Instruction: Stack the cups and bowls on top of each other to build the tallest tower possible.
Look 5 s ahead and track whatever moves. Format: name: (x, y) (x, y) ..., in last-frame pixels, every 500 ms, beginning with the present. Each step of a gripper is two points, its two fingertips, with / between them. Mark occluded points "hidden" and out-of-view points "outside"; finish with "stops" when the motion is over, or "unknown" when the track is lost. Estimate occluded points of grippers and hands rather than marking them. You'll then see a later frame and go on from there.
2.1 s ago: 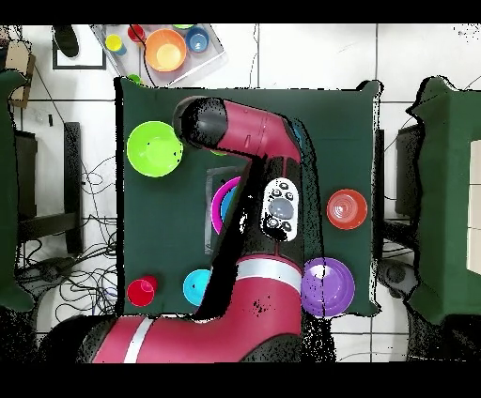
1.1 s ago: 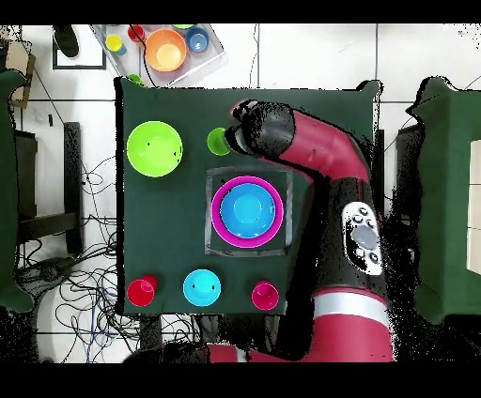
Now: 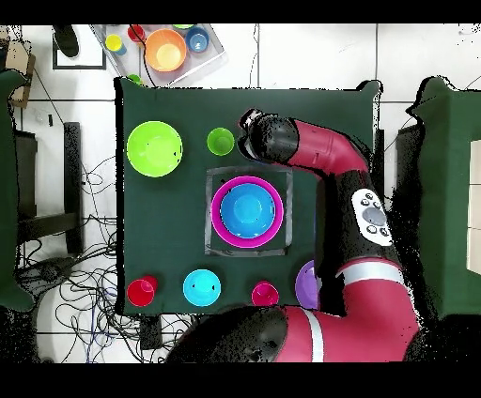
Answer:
gripper: (255, 120)/(266, 131) (239, 120)/(250, 129) (244, 109)/(255, 118) (257, 99)/(268, 108) (266, 90)/(277, 100) (271, 96)/(282, 106) (271, 108)/(282, 118) (269, 109)/(280, 119) (269, 109)/(280, 119) (267, 111)/(278, 120) (259, 124)/(270, 132)

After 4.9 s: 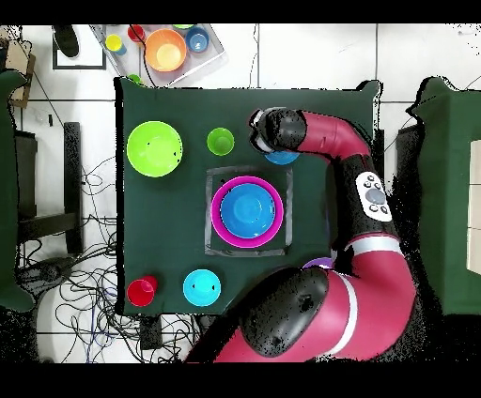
small blue bowl: (282, 144) (280, 145) (282, 143) (284, 141) (289, 141) (297, 138) (298, 138) (303, 145) (301, 147) (280, 146) (254, 166)
gripper: (261, 121)/(272, 130) (255, 135)/(267, 142) (265, 130)/(272, 133) (265, 129)/(277, 135) (277, 127)/(282, 129) (282, 125)/(282, 125) (283, 126)/(283, 126) (289, 133)/(289, 133) (289, 133)/(289, 133) (265, 130)/(265, 130) (238, 154)/(238, 154)

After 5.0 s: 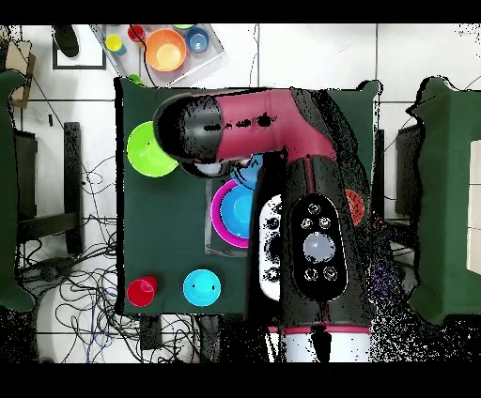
small blue bowl: (254, 166) (243, 189) hidden hidden hidden hidden hidden hidden hidden hidden hidden
gripper: (238, 154)/(238, 154) (233, 162)/(233, 162) (240, 172)/(240, 172) (239, 188)/(239, 188) (233, 188)/(233, 188) (235, 190)/(235, 190) (239, 199)/(239, 199) (242, 200)/(242, 200) (240, 201)/(240, 201) (231, 200)/(231, 200) (231, 200)/(231, 200)

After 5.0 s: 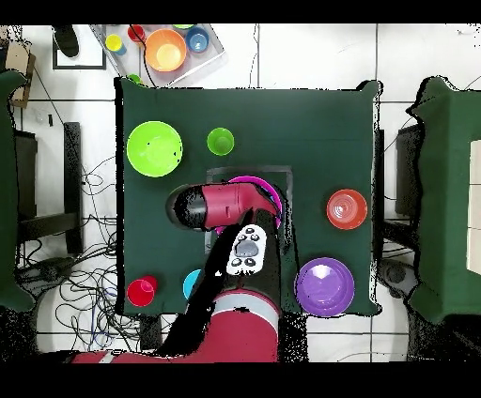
gripper: (231, 200)/(231, 200) (240, 199)/(240, 199) (242, 200)/(242, 200) (235, 198)/(247, 205) (231, 203)/(243, 211) (217, 199)/(231, 210) (227, 158)/(241, 169) (239, 126)/(251, 137) (238, 122)/(249, 133) (234, 126)/(245, 137) (226, 126)/(237, 136)

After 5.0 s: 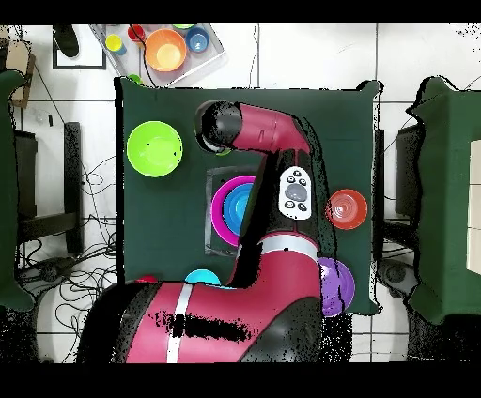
gripper: (226, 125)/(237, 135) (223, 124)/(235, 134) (225, 129)/(236, 139) (222, 136)/(233, 146) (223, 141)/(234, 151) (229, 137)/(239, 146) (230, 138)/(240, 148) (230, 146)/(238, 153) (233, 148)/(233, 148) stops

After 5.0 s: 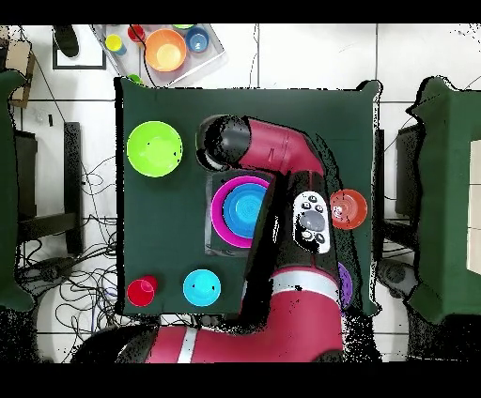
green cup: hidden hidden (261, 165) (254, 193) (245, 207) (242, 213) (235, 216) (238, 219) (247, 221) (256, 217) (246, 211)
gripper: (234, 147)/(234, 147) (256, 148)/(256, 148) (278, 181)/(278, 181) (268, 202)/(268, 202) (258, 211)/(258, 211) (256, 217)/(256, 217) (249, 218)/(249, 218) (246, 224)/(246, 224) (260, 226)/(260, 226) (270, 218)/(270, 218) (261, 210)/(261, 210)

